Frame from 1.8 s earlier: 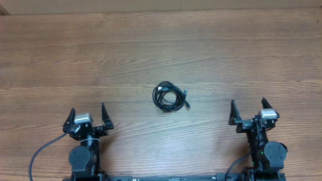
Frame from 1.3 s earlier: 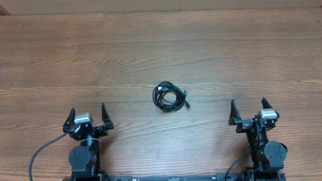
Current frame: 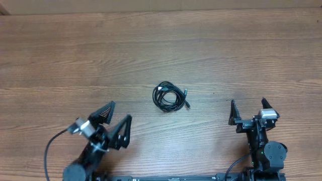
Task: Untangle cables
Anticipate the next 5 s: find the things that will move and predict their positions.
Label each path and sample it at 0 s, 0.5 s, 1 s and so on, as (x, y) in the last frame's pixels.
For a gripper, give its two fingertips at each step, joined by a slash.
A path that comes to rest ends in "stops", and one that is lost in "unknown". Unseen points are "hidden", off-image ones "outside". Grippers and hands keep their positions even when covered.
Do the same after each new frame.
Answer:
robot's left gripper: (113, 102)/(129, 116) (94, 97)/(121, 114) (95, 96)/(125, 95) (129, 91)/(158, 93) (136, 99)/(164, 93) (144, 106)/(167, 93) (152, 113)/(170, 99) (155, 109)/(169, 98) (158, 105)/(167, 97) (160, 102)/(165, 97) (163, 103)/(168, 97)

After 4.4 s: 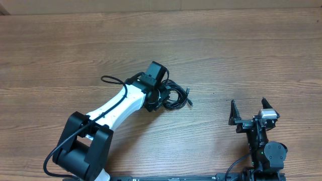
black cable with silver plugs: (172, 95) (172, 95) (172, 95) (171, 94) (167, 74) (162, 52) (164, 65) (165, 77) (166, 82) (167, 77) (165, 78)
black cable bundle with black plugs: (173, 95) (173, 95) (173, 95) (171, 94) (167, 75) (162, 53) (163, 65) (164, 78) (165, 83) (167, 77) (164, 79)
robot's left gripper: (160, 102)/(165, 98) (162, 103)/(167, 97) (165, 103)/(168, 100) (167, 100)/(167, 100) (164, 78)/(165, 78) (147, 67)/(147, 67) (153, 78)/(153, 78) (145, 81)/(145, 81) (155, 65)/(155, 64) (148, 89)/(148, 89) (133, 85)/(134, 85)

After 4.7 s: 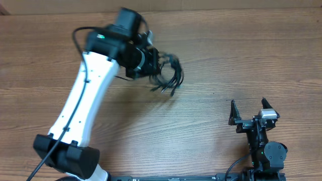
black cable with silver plugs: (168, 74) (163, 80) (158, 86) (147, 91) (156, 91) (188, 86) (189, 87) stops
black cable bundle with black plugs: (167, 75) (162, 81) (157, 87) (147, 93) (136, 96) (137, 97) (133, 96) (129, 96) (146, 97) (158, 93) (158, 93)
robot's left gripper: (159, 71)/(159, 71) (140, 87)/(140, 87) (141, 91)/(142, 91) (150, 90)/(150, 90) (155, 88)/(155, 88) (163, 82)/(163, 82) (143, 86)/(143, 86) (136, 87)/(136, 87) (134, 94)/(158, 90) (130, 78)/(159, 71) (136, 89)/(169, 89)

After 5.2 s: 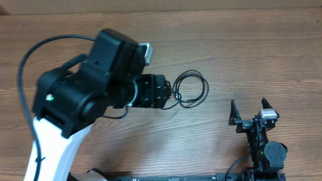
robot's left gripper: (149, 93)/(171, 92) (190, 98)/(212, 99) (190, 103)/(210, 103) (178, 95)/(196, 93) (181, 98)/(199, 97) (183, 95)/(200, 98) (183, 98)/(195, 103) (188, 99)/(195, 101) (194, 82)/(207, 86) (191, 91)/(203, 96) (189, 98)/(197, 101)

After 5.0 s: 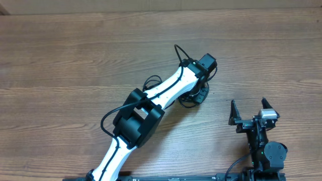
black cable with silver plugs: (191, 89) (192, 88) (201, 85) (191, 70) (189, 69) (188, 76) (181, 85) (172, 84) (177, 90) (182, 95) (184, 94)
robot's left gripper: (189, 98)/(197, 101) (193, 95)/(196, 96) (204, 82)/(204, 83) (198, 66)/(199, 66) (192, 67)/(192, 67) (193, 75)/(193, 75) (179, 92)/(179, 92) (171, 87)/(171, 87) (180, 95)/(180, 95) (182, 94)/(182, 94) (183, 93)/(184, 93)
robot's right gripper: (234, 101)/(262, 99) (234, 101)/(262, 99) (234, 101)/(262, 99) (234, 101)/(262, 99) (234, 101)/(262, 99) (234, 101)/(262, 99) (221, 107)/(244, 99) (216, 127)/(232, 103) (218, 103)/(230, 84) (213, 94)/(216, 79) (204, 92)/(222, 88)

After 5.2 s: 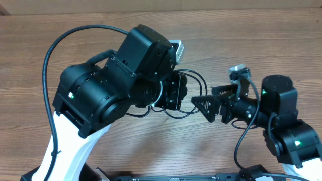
black cable with silver plugs: (184, 94) (184, 98) (193, 95) (199, 90) (197, 89) (190, 92) (184, 94) (181, 98) stops
robot's left gripper: (185, 92)/(185, 92) (186, 96)/(186, 96) (181, 91)/(181, 91) (169, 80)/(169, 80) (156, 70)/(156, 70) (163, 76)/(163, 76) (160, 77)/(160, 77) (162, 83)/(162, 83) (167, 87)/(167, 87) (165, 87)/(169, 88) (151, 85)/(185, 90)
robot's right gripper: (194, 100)/(211, 90) (198, 92)/(205, 88) (207, 89)/(211, 88) (222, 87)/(226, 88) (223, 93)/(227, 94) (205, 93)/(226, 99) (202, 93)/(225, 101) (193, 88)/(212, 96) (194, 96)/(201, 98) (198, 97)/(198, 97) (198, 97)/(198, 97)

